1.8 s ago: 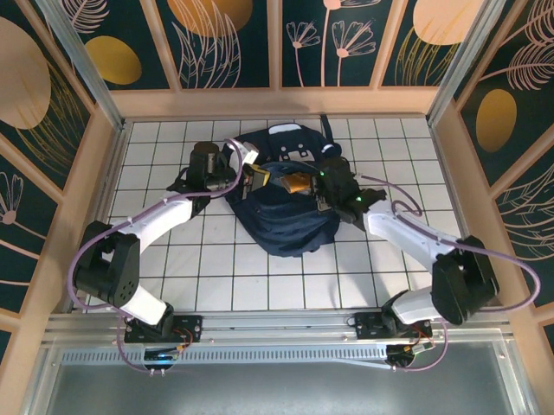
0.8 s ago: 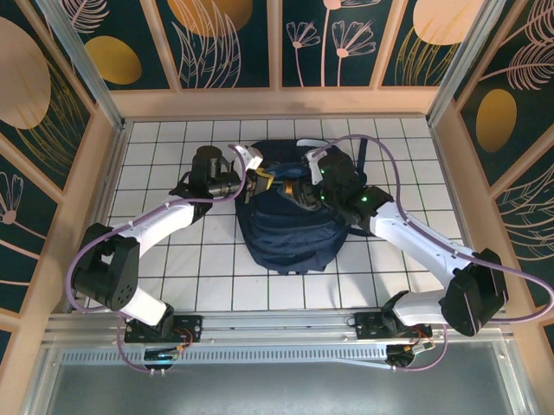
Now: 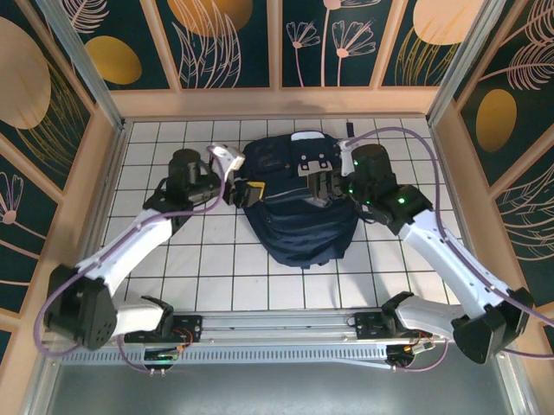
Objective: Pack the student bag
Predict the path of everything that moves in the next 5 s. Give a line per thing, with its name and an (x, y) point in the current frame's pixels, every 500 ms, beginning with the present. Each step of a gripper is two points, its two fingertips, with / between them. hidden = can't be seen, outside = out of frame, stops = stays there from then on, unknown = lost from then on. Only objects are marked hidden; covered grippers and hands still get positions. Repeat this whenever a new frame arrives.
robot's left gripper: (243, 163)/(263, 184) (243, 199)/(253, 214) (252, 196)/(257, 209) (253, 194)/(257, 205) (250, 200)/(254, 214) (260, 200)/(261, 213) (257, 204)/(257, 215) (260, 198)/(259, 213) (263, 205)/(262, 217) (265, 212)/(264, 225) (265, 197)/(265, 214)
robot's right gripper: (313, 178)/(343, 171) (302, 182)/(319, 183) (263, 188)/(278, 187) (260, 193)/(272, 193) (264, 192)/(264, 192) (272, 175)/(288, 176) (298, 169)/(316, 172) (300, 182)/(318, 185) (297, 207)/(314, 200) (291, 240)/(290, 219) (301, 205)/(301, 205)

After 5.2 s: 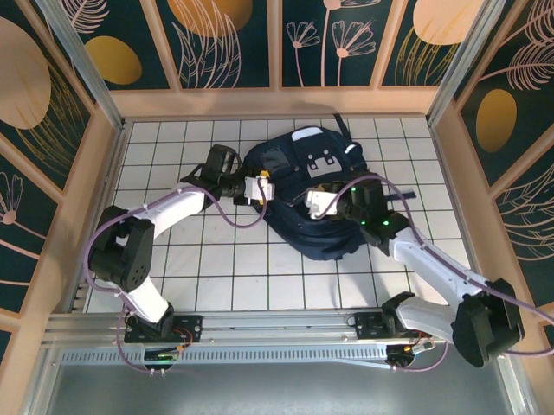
navy blue backpack: (309, 191) (319, 192) (323, 195) (324, 196) (321, 196) (319, 195) (303, 195) (288, 195) (281, 196) (286, 199) (287, 201)
robot's left gripper: (268, 180)/(267, 197) (293, 187)/(288, 200) (302, 194)/(297, 205) (305, 200)/(300, 211) (306, 208)/(306, 209) (297, 193)/(297, 193) (273, 191)/(273, 192) (267, 201)/(267, 201) (285, 214)/(285, 214) (299, 214)/(299, 214) (299, 213)/(299, 214)
robot's right gripper: (318, 190)/(318, 190) (333, 199)/(333, 199) (339, 202)/(339, 202) (339, 202)/(339, 202) (341, 205)/(342, 200) (337, 192)/(353, 190) (338, 205)/(350, 218) (318, 166)/(326, 170) (340, 167)/(353, 173) (310, 216)/(317, 216) (315, 214)/(318, 214)

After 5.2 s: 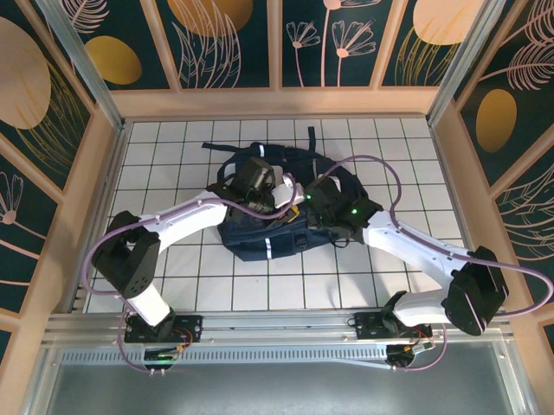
navy blue backpack: (287, 201) (284, 199) (278, 194) (281, 194) (277, 193) (272, 192) (265, 192) (248, 197) stops
robot's left gripper: (296, 212)/(296, 212) (293, 212)/(293, 212) (264, 206)/(264, 207) (271, 207)/(269, 222) (272, 216)/(270, 224) (271, 214)/(271, 215) (245, 207)/(245, 218) (266, 204)/(266, 232) (262, 216)/(262, 216) (260, 219)/(260, 220) (258, 212)/(258, 226)
robot's right gripper: (317, 213)/(317, 213) (335, 209)/(335, 209) (299, 220)/(299, 220) (281, 229)/(281, 229) (278, 227)/(278, 227) (290, 216)/(290, 216) (314, 207)/(314, 207) (279, 223)/(279, 223) (279, 222)/(279, 222) (293, 205)/(293, 205) (301, 193)/(308, 187)

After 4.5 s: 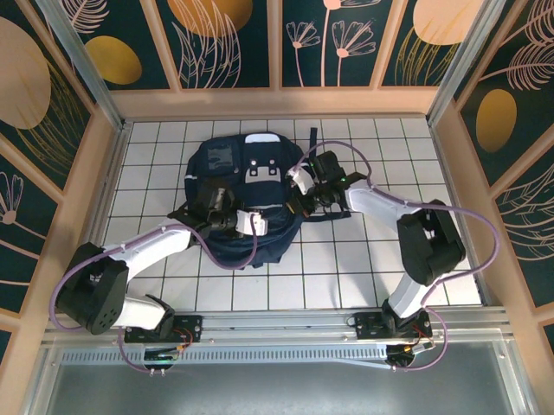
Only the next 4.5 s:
robot's left gripper: (260, 219)/(260, 220) (258, 212)/(259, 225) (181, 167)/(214, 183) (159, 205)/(191, 207) (149, 192)/(179, 188) stops
robot's right gripper: (292, 205)/(292, 205) (302, 193)/(309, 187) (351, 165)/(384, 160) (365, 201)/(396, 203) (376, 188)/(405, 193) stops

